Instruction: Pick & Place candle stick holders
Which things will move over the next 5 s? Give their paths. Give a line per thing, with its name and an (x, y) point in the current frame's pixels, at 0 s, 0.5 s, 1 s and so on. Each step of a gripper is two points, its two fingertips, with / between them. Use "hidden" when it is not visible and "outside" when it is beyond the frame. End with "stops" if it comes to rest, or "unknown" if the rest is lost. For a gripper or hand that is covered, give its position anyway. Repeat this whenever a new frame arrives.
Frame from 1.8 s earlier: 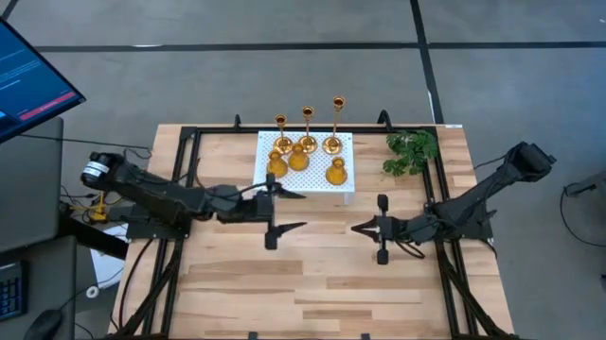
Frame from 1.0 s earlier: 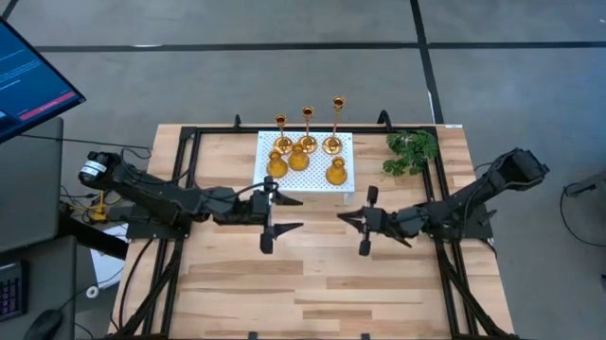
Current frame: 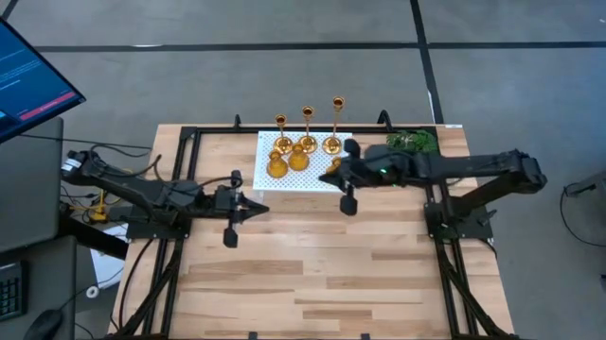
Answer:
amber glass candle holder: (298, 158) (298, 158) (298, 158) (298, 158) (298, 158) (299, 159) (303, 165) (305, 169) stops
robot's left gripper: (270, 209)/(270, 209) (257, 206)/(257, 206) (255, 208)/(255, 208) (255, 208)/(255, 208) (255, 208)/(255, 208) (255, 208)/(255, 209) (255, 209)/(255, 209) (255, 208)/(255, 209) (255, 208)/(255, 209) (248, 214)/(248, 215) (249, 215)/(249, 215)
robot's right gripper: (319, 179)/(319, 179) (294, 164)/(294, 164) (294, 150)/(294, 150) (298, 153)/(298, 153) (297, 151)/(297, 151) (297, 151)/(297, 151) (303, 157)/(303, 157) (304, 162)/(304, 162) (304, 156)/(304, 156) (331, 175)/(331, 175) (371, 192)/(371, 192)

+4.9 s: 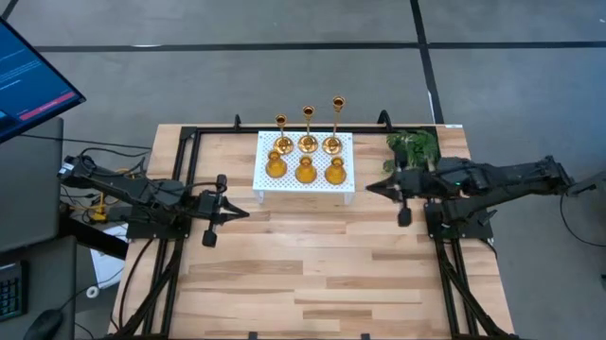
robot's left gripper: (249, 215)/(249, 215) (251, 216)/(251, 217) (253, 217)/(253, 218) (253, 217)/(253, 218) (253, 217)/(253, 217) (253, 217)/(253, 217) (241, 205)/(241, 206) (220, 199)/(220, 199) (231, 224)/(231, 225) (237, 232)/(237, 232) (237, 232)/(237, 232)
robot's right gripper: (365, 188)/(365, 188) (378, 194)/(378, 194) (394, 192)/(394, 192) (387, 201)/(387, 201) (381, 207)/(381, 207) stops

